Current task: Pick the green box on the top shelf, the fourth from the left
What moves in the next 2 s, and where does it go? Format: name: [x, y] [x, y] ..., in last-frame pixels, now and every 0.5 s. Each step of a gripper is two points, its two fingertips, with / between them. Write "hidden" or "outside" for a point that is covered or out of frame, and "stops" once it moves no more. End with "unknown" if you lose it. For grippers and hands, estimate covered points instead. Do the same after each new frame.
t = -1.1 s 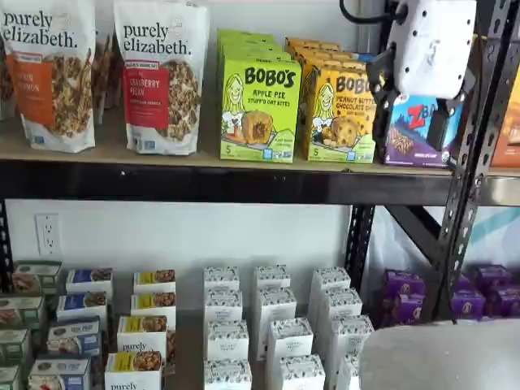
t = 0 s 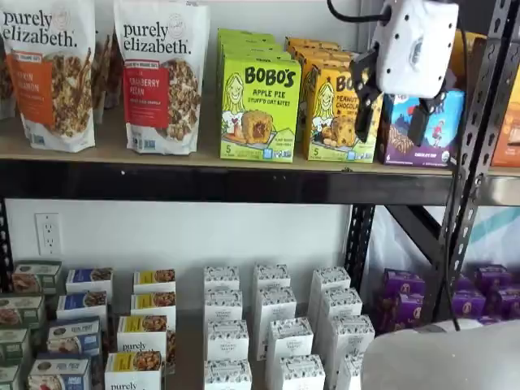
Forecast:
white robot gripper with black fingers: [362, 141]/[415, 145] [338, 128]/[389, 134] [314, 113]/[366, 121] [297, 100]/[349, 105] [284, 93]/[334, 99]

